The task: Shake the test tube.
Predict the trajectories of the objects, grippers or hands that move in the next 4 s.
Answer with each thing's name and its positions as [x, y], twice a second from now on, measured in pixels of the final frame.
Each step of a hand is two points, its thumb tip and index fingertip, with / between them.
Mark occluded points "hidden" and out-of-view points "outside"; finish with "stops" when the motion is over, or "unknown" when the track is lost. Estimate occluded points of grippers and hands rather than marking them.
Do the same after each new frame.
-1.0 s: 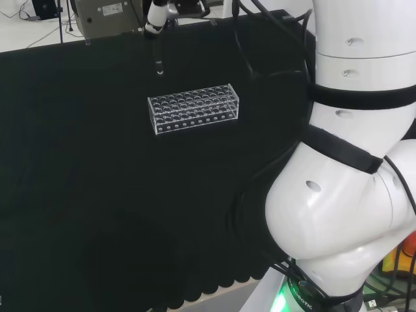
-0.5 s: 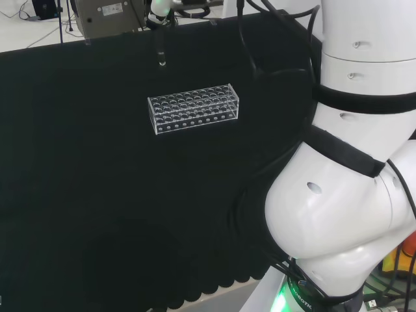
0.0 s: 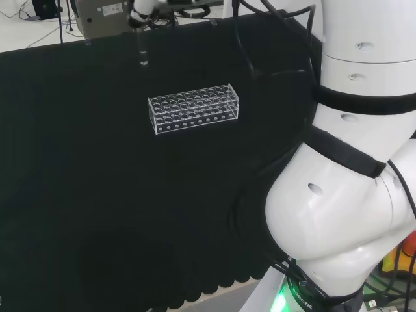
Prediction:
clear glass test tube: [141, 42] [160, 40] [179, 39] [209, 31] [193, 35] [151, 43] [147, 44] [173, 41] [188, 39]
white robot hand: [135, 23]/[143, 19] [153, 22]/[161, 18] [171, 21]/[179, 17] [199, 16]/[208, 11] [184, 20]/[193, 15] [142, 27]/[151, 22] [139, 28]/[147, 22] [164, 25]/[172, 20] [179, 24]/[187, 18]

